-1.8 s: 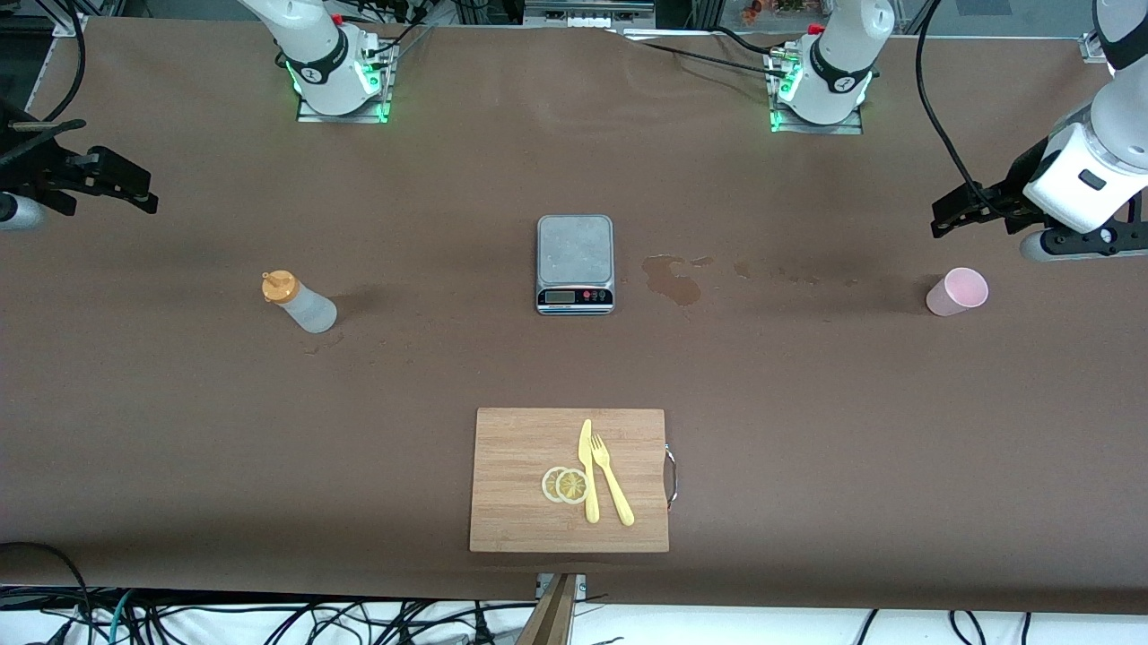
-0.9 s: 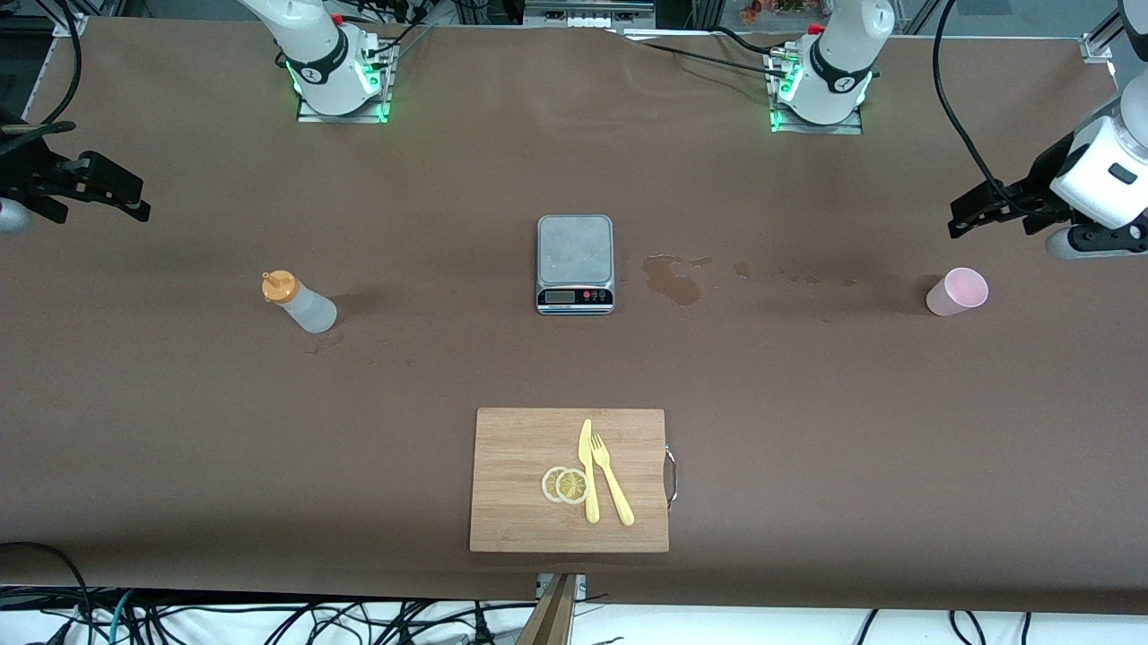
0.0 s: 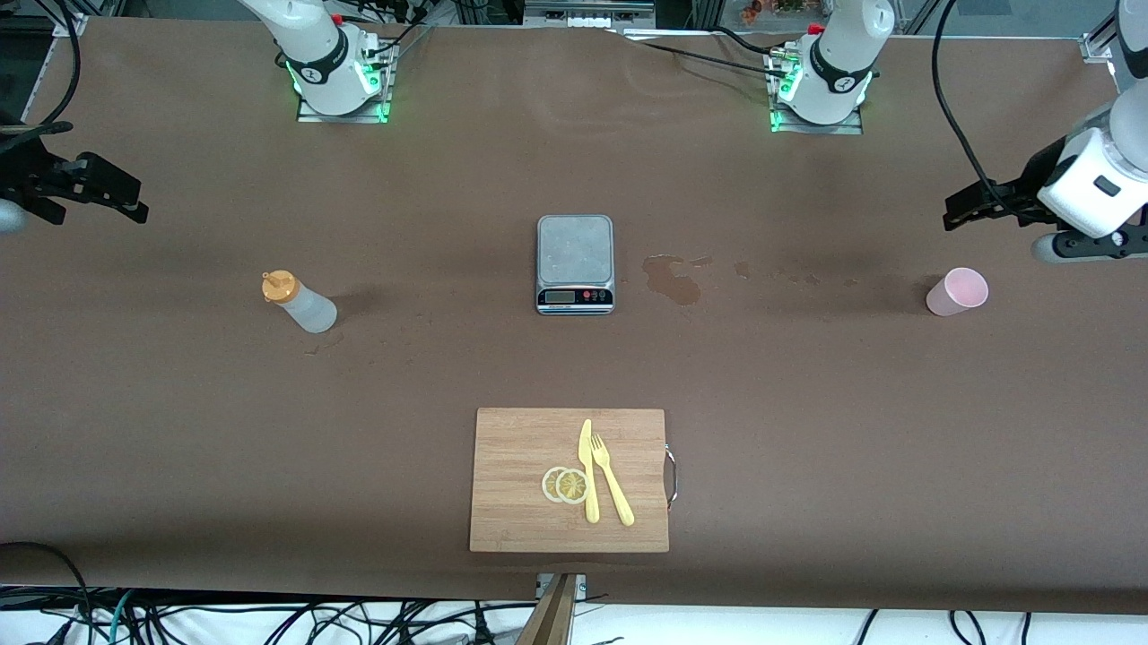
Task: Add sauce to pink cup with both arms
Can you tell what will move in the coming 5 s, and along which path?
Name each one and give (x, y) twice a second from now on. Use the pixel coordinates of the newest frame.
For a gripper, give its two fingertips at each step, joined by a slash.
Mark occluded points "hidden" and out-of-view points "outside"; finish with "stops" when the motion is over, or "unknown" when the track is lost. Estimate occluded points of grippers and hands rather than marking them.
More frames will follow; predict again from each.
pink cup: (958, 292) (958, 292) (958, 292) (958, 292) (958, 292) (956, 291) (941, 293) (855, 281) (739, 260) (641, 243) (590, 247)
robot's left gripper: (950, 223)/(1017, 218) (1032, 230)/(1094, 233) (1045, 267)/(1091, 287) (972, 289)/(1006, 309) (967, 292)/(1000, 311) (958, 291)/(968, 298) (965, 302)/(966, 303) (880, 289)/(882, 289) (756, 256)/(757, 256) (639, 237)/(641, 237) (607, 244)/(609, 243)

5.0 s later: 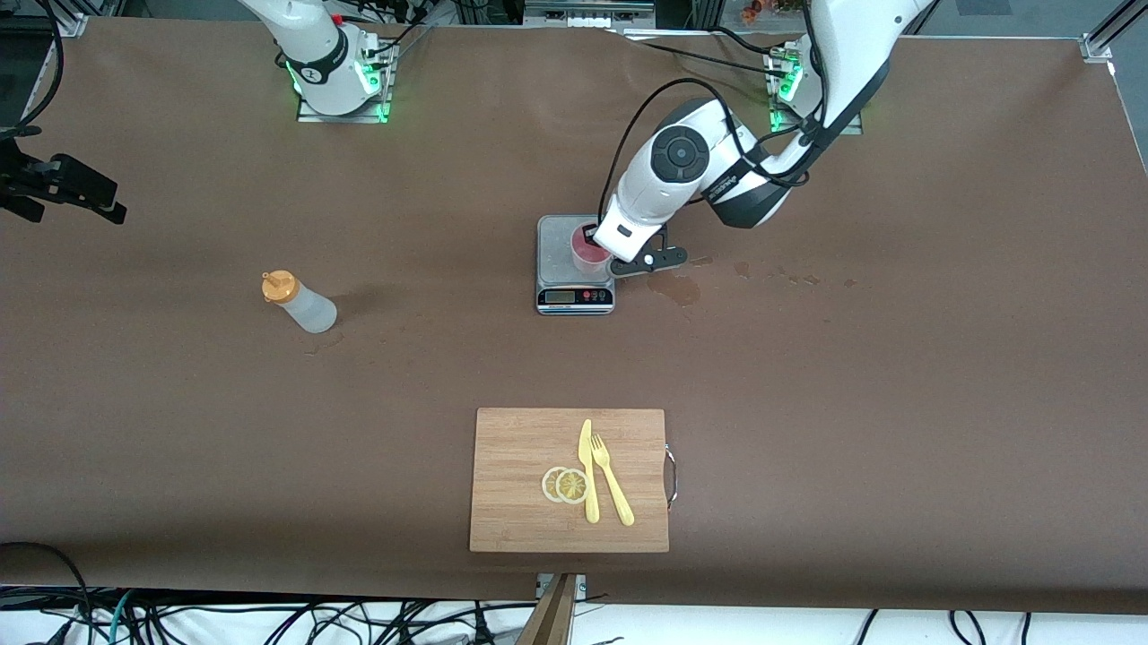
robot's left gripper: (607, 244)/(609, 243) (596, 239)/(597, 239) (581, 242)/(605, 236) (582, 234)/(629, 222) (635, 236)/(690, 222) (831, 280)/(894, 267) (929, 291)/(992, 281) (949, 272)/(1010, 264) (931, 265)/(993, 258) (949, 267)/(1012, 258) (947, 272)/(1013, 264)
robot's right gripper: (42, 215)/(119, 217) (39, 215)/(116, 218) (39, 215)/(115, 218) (34, 215)/(110, 219) (67, 243)/(140, 243) (103, 286)/(166, 256) (157, 315)/(190, 265) (179, 307)/(190, 252) (238, 320)/(240, 271) (260, 318)/(259, 272) (288, 325)/(286, 280)

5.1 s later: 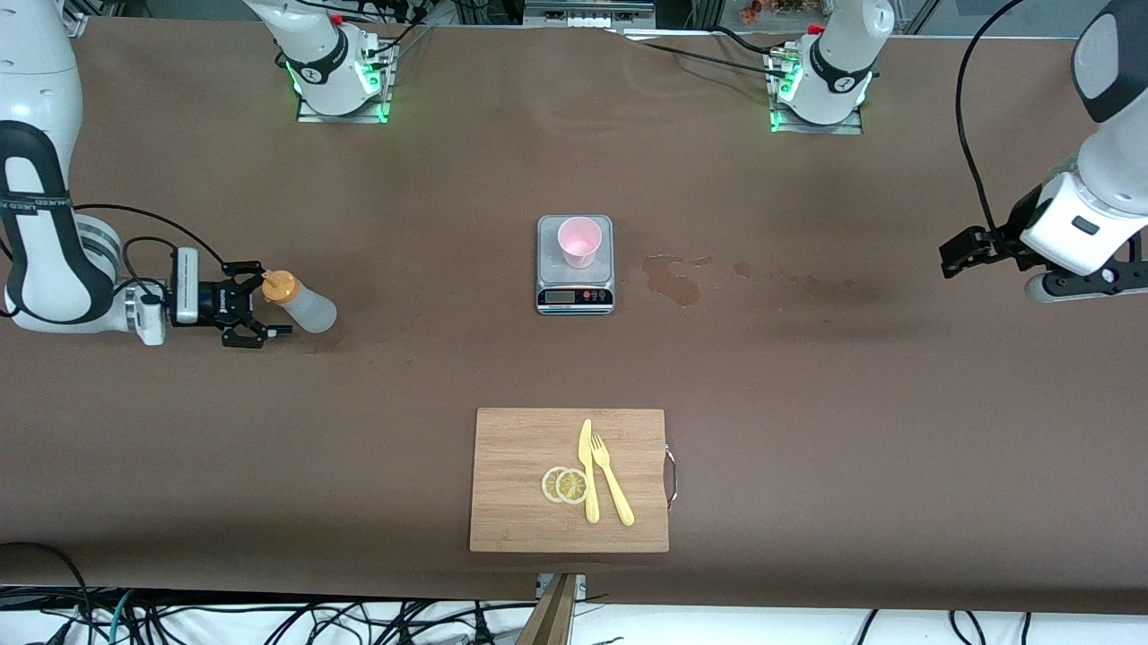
sauce bottle with orange cap: (301, 303) (301, 303) (301, 318) (301, 316) (354, 304) (422, 273) (453, 234) (474, 214) (488, 201) stops
robot's right gripper: (291, 326)/(289, 281) (309, 327)/(306, 286) (314, 324)/(312, 304) (310, 325)/(309, 305) (363, 318)/(364, 297) (423, 290)/(426, 271) (459, 248)/(464, 231) (480, 224)/(486, 208) (488, 210)/(494, 195) stops

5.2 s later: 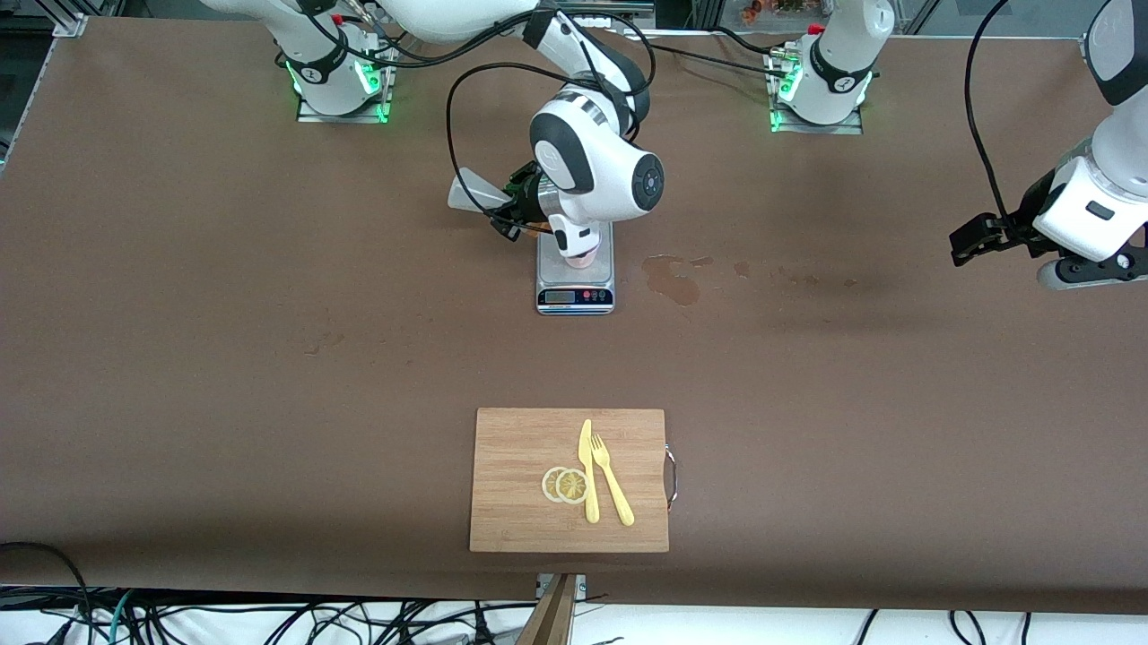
sauce bottle with orange cap: (491, 201) (484, 204) hidden (315, 248) (272, 260) (283, 277) (295, 286) stops
robot's right gripper: (488, 213)/(494, 198) (470, 222)/(477, 205) (380, 248)/(385, 227) (304, 252)/(304, 231) (280, 271)/(277, 252) (292, 282)/(290, 266) (307, 291)/(306, 276) (300, 304)/(299, 274) (269, 314)/(268, 269) (189, 289)/(188, 238) (123, 254)/(133, 196)

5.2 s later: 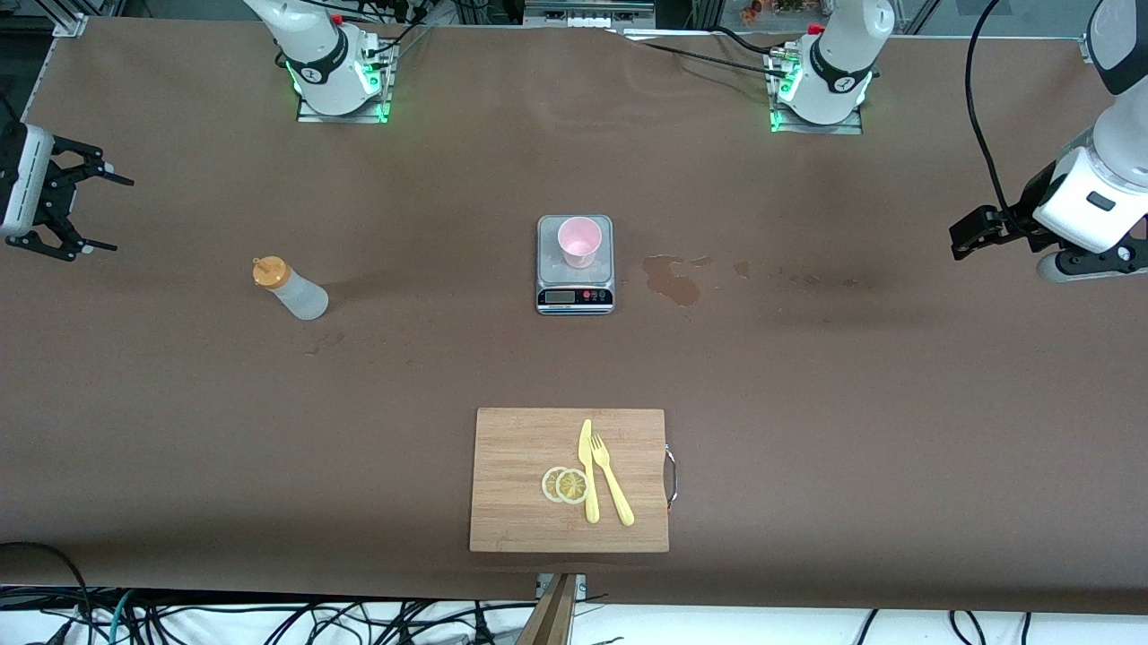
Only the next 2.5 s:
robot's right gripper: (113, 246)/(129, 186) (89, 222)/(138, 172) (69, 208)/(144, 185) (65, 202)/(143, 189) (79, 200)/(155, 191) (65, 204)/(142, 196)

